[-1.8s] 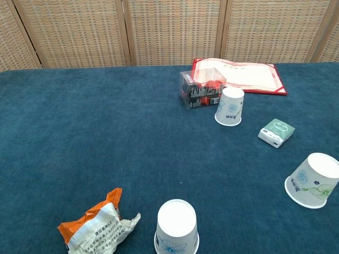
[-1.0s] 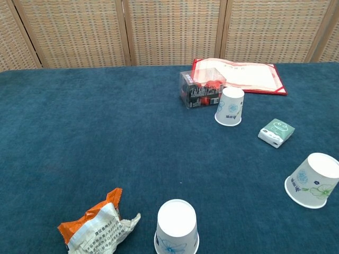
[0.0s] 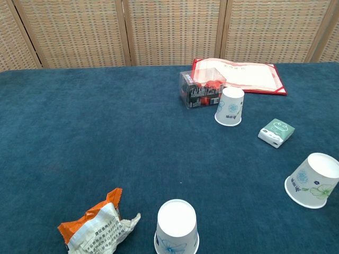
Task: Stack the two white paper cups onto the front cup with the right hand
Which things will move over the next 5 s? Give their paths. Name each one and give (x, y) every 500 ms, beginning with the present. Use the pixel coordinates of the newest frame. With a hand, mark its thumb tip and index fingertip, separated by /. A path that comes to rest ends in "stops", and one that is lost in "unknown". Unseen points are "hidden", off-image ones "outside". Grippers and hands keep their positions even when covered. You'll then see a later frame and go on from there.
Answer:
white paper cup with green flower: (313, 180) (313, 180) (313, 180) (313, 180) (313, 180) (312, 177) (310, 164) (291, 123) (246, 120) (191, 142) (174, 157)
right robot hand: outside (322, 180)/(281, 121) (314, 182)/(278, 131) (325, 186)/(290, 140) (326, 188)/(296, 147) (324, 185)/(302, 151) (320, 172)/(304, 143) (299, 129)/(286, 102) (255, 125)/(240, 98) (202, 149)/(182, 116) (186, 167)/(163, 128)

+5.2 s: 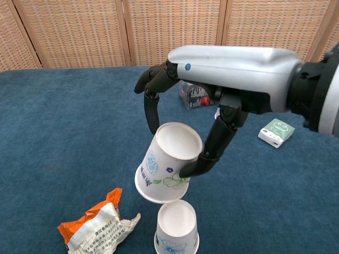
white paper cup with green flower: (167, 163) (179, 185) (185, 194) (184, 199) (177, 224) (176, 227) stops
right robot hand: (180, 175)/(155, 133) (192, 198)/(164, 157) (199, 206)/(171, 167) (196, 213)/(169, 172) (193, 207)/(148, 146) (224, 149)/(189, 97) (242, 102)/(218, 61) (234, 100)/(217, 67) (233, 101)/(219, 72) (239, 106)/(226, 80) (238, 111)/(227, 88)

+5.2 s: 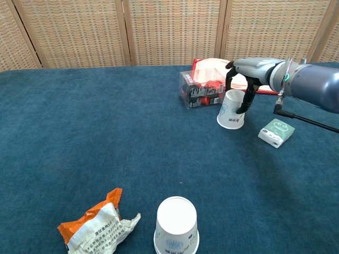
white paper cup with blue flower: (232, 110) (228, 104) (224, 93) (224, 104) (221, 136) (214, 152) (205, 161) (197, 174) (193, 185) (188, 193) (188, 195)
right robot hand: (237, 112)/(228, 91) (234, 107)/(225, 85) (234, 98)/(219, 70) (241, 113)/(218, 76) (242, 145)/(213, 105) (237, 163)/(205, 120) (230, 174)/(195, 127) (222, 187)/(187, 140) (217, 198)/(182, 152) (211, 206)/(177, 160) (210, 208)/(177, 163)

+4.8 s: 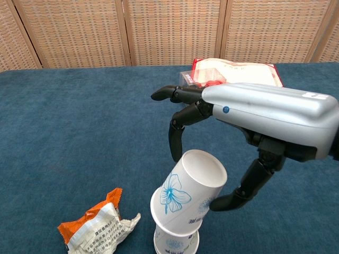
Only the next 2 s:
white paper cup with blue flower: (188, 193) (189, 197) (179, 218) (177, 224) (176, 225)
right robot hand: (210, 206)/(177, 161) (211, 211)/(178, 166) (210, 215)/(171, 165) (232, 176)/(190, 118) (319, 133)/(300, 63)

